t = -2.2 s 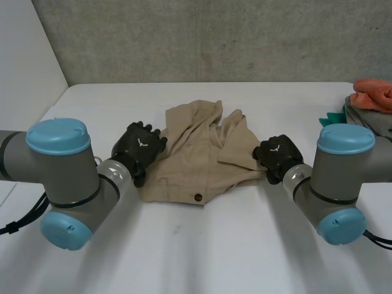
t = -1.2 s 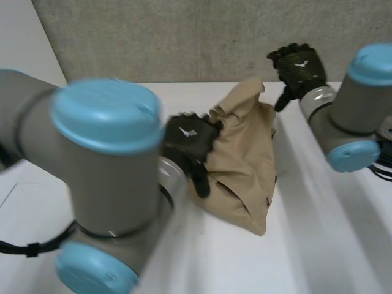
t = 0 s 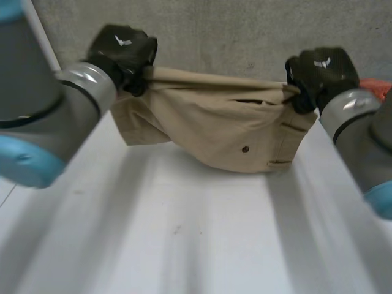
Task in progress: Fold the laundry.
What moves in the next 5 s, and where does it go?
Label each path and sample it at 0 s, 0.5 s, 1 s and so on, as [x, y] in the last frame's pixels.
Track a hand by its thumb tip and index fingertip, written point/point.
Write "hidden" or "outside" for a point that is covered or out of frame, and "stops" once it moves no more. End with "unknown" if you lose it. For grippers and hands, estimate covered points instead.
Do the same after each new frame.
khaki shorts: [214, 119] [203, 139] [205, 78] [197, 103] [189, 127] [184, 142] [185, 143] [187, 144] [189, 147] [185, 143] [197, 143]
left black-gloved robot hand: [141, 91]/[151, 66] [137, 101]/[144, 81] [134, 100]/[140, 81] [132, 126]/[138, 102] [130, 152]/[136, 123] [127, 169]/[136, 136] [124, 172]/[137, 137] [119, 160]/[132, 127] [123, 172]/[136, 140] [126, 169]/[138, 143] [115, 138]/[121, 124]
right black-gloved robot hand: [297, 107]/[291, 87] [261, 93]/[253, 77] [258, 73]/[249, 60] [252, 117]/[242, 96] [247, 161]/[235, 132] [243, 184]/[231, 155] [242, 179]/[231, 158] [245, 173]/[236, 152] [256, 187]/[246, 155] [261, 173]/[251, 147] [275, 133]/[266, 116]

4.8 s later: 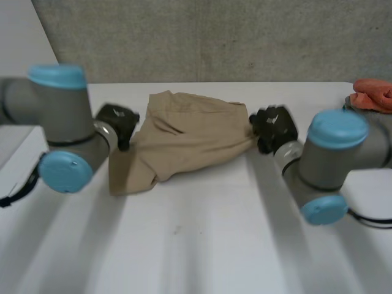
khaki shorts: [182, 140] [219, 147] [217, 160] [209, 115] [200, 70] [194, 73] [198, 147] [197, 204] [195, 213] [195, 211] [195, 207]
left black-gloved robot hand: [124, 148]/[133, 131] [100, 123]/[104, 113] [174, 182]/[189, 153] outside outside [113, 91]/[119, 71] [119, 203]/[133, 182] [122, 221]/[146, 179] [119, 205]/[143, 161] [115, 188]/[137, 149] [114, 211]/[136, 176]
right black-gloved robot hand: [262, 149]/[254, 130] [295, 107]/[285, 96] [294, 132]/[284, 119] [294, 84]/[285, 70] [294, 36]/[286, 22] [272, 59]/[261, 40] [281, 164]/[268, 150] [296, 219]/[279, 207] [296, 228]/[278, 215] [292, 229]/[274, 214] [290, 220]/[274, 205]

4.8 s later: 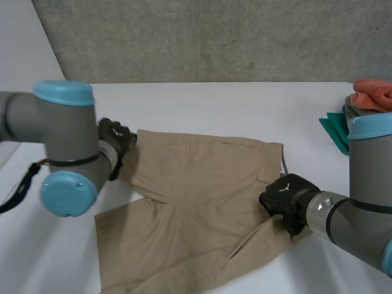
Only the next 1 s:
left black-gloved robot hand: [113, 178]/[134, 142] [116, 260]/[139, 227] [120, 293]/[144, 264]
right black-gloved robot hand: [289, 229]/[271, 214] [293, 207]/[278, 193] [304, 233]/[286, 223]

